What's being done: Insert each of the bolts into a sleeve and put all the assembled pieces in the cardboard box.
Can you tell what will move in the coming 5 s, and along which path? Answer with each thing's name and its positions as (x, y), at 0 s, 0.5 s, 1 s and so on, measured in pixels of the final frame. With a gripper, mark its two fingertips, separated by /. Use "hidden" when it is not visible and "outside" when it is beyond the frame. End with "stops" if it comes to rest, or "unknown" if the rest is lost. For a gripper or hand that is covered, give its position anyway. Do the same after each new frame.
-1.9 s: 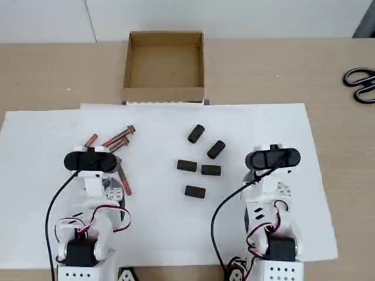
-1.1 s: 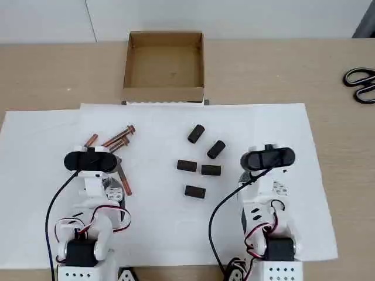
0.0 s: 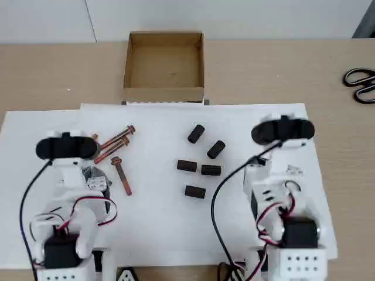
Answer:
black cylindrical sleeve: (216, 149) (216, 149) (216, 149) (216, 149) (216, 149) (216, 149) (216, 148) (219, 135) (260, 120) (280, 148) (283, 160)
left gripper: (88, 166)/(94, 167) (82, 153)/(87, 154) (71, 150)/(77, 150) (70, 152)/(76, 152) (69, 153)/(76, 153) (69, 153)/(76, 153) (71, 158)/(78, 157) (71, 153)/(79, 152) (77, 147)/(90, 148) (89, 144)/(106, 141) (104, 164)/(119, 158)
right gripper: (254, 160)/(259, 159) (252, 148)/(260, 149) (228, 140)/(241, 144) (205, 140)/(228, 145) (194, 140)/(221, 148) (202, 142)/(223, 153) (208, 144)/(222, 153) (212, 130)/(225, 138) (254, 115)/(267, 123) (275, 142)/(288, 150) (277, 154)/(290, 162)

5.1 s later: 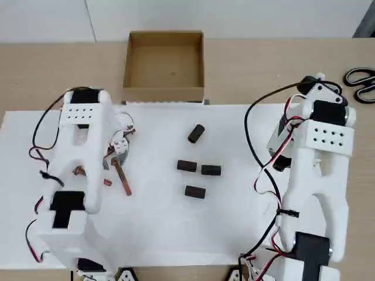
black cylindrical sleeve: (282, 162) (282, 162) (282, 162) (282, 162) (283, 160) (280, 158) (259, 170) (239, 183) hidden hidden hidden
copper-coloured bolt: (122, 176) (122, 176) (122, 176) (122, 176) (122, 176) (116, 177) (114, 168) (112, 159) (120, 163) (127, 166) (134, 169)
left gripper: (107, 169)/(122, 163) (109, 174)/(125, 170) (109, 168)/(127, 164) (112, 172)/(127, 169) (115, 172)/(124, 171) (110, 173)/(118, 172) (109, 161)/(117, 160) (107, 149)/(117, 149) (111, 152)/(121, 151) (115, 156)/(125, 154) (119, 160)/(130, 156)
right gripper: (277, 155)/(290, 163) (277, 155)/(290, 163) (277, 155)/(290, 163) (277, 155)/(290, 163) (277, 154)/(290, 162) (273, 152)/(287, 159) (251, 167)/(264, 167) (229, 181)/(242, 174) (206, 183)/(217, 175) (183, 186)/(193, 176) (164, 188)/(172, 177)

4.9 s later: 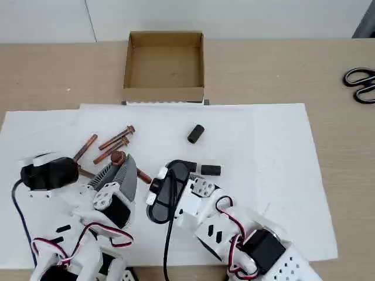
copper-coloured bolt: (133, 169) (137, 170) (140, 171) (141, 171) (142, 172) (146, 174) (151, 177) (157, 181) hidden hidden (192, 77)
left gripper: (118, 159)/(129, 156) (124, 161)/(135, 157) (129, 162)/(140, 158) (130, 162)/(141, 159) (132, 163)/(143, 159) (133, 162)/(143, 159) (130, 159)/(138, 158) (128, 156)/(134, 157) (113, 160)/(118, 160) (104, 162)/(109, 162) (104, 161)/(109, 161)
right gripper: (165, 188)/(173, 176) (161, 189)/(168, 178) (158, 188)/(165, 176) (151, 184)/(160, 171) (147, 179)/(154, 165) (145, 177)/(152, 162) (146, 180)/(153, 165) (147, 183)/(154, 167) (177, 148)/(187, 139) (192, 106)/(204, 101) (185, 77)/(197, 71)

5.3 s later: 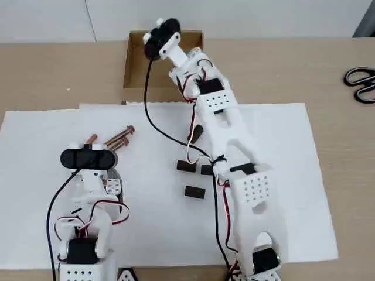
black cylindrical sleeve: (196, 133) (196, 133) (196, 133) (196, 133) (196, 133) (196, 133) (196, 133) (195, 134) (192, 132) (189, 130) (222, 149)
left gripper: (104, 161)/(109, 161) (104, 161)/(109, 161) (104, 161)/(109, 161) (104, 161)/(109, 161) (104, 161)/(109, 161) (104, 161)/(109, 161) (104, 161)/(109, 161) (104, 161)/(109, 161) (104, 161)/(109, 161) (104, 161)/(109, 161) (100, 154)/(107, 154)
right gripper: (182, 74)/(194, 68) (181, 76)/(197, 66) (185, 73)/(202, 63) (188, 88)/(205, 80) (187, 122)/(206, 123) (185, 134)/(207, 138) (182, 128)/(205, 136) (182, 128)/(203, 136) (183, 128)/(199, 133) (182, 127)/(196, 130) (215, 145)/(229, 149)

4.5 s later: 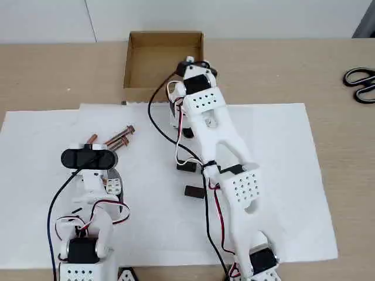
black cylindrical sleeve: (189, 130) (222, 149) (256, 168) (282, 183) hidden hidden hidden hidden hidden (288, 173) (269, 169)
left gripper: (104, 161)/(109, 161) (100, 154)/(107, 154) (97, 146)/(105, 147) (95, 138)/(105, 140) (102, 126)/(112, 132) (107, 124)/(117, 132) (111, 126)/(120, 136) (114, 129)/(123, 139) (116, 131)/(122, 138) (114, 125)/(120, 129) (115, 128)/(122, 131)
right gripper: (182, 127)/(196, 130) (215, 145)/(229, 149) (249, 163)/(263, 169) (276, 178)/(290, 185) (278, 180)/(293, 185) (279, 180)/(294, 186) (279, 180)/(294, 186) (279, 180)/(294, 186) (279, 180)/(294, 186) (280, 176)/(294, 179) (262, 170)/(276, 171)

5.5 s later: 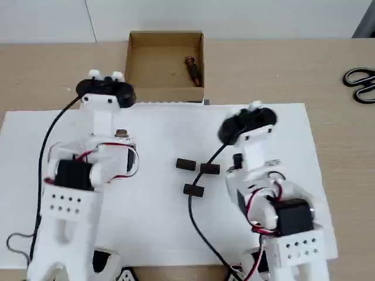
black cylindrical sleeve: (238, 161) (206, 163) hidden hidden hidden hidden hidden hidden hidden hidden hidden
copper-coloured bolt: (120, 149) (122, 152) (123, 153) (131, 155) (137, 156) (139, 159) (152, 167) (156, 171) hidden hidden hidden
left gripper: (117, 140)/(126, 140) (115, 145)/(125, 140) (114, 149)/(121, 142) (121, 151)/(129, 144) (127, 152)/(134, 144) (129, 155)/(136, 148) (142, 163)/(148, 157) (145, 167)/(152, 161) (143, 163)/(154, 161) (133, 160)/(145, 161) (112, 162)/(118, 162)
right gripper: (231, 164)/(245, 161) (200, 167)/(213, 160) (175, 176)/(184, 166) (166, 177)/(175, 167) (156, 176)/(165, 165) (153, 176)/(162, 165) (153, 176)/(162, 164) (152, 177)/(161, 166) (153, 177)/(162, 166) (160, 174)/(169, 163) (175, 165)/(185, 155)

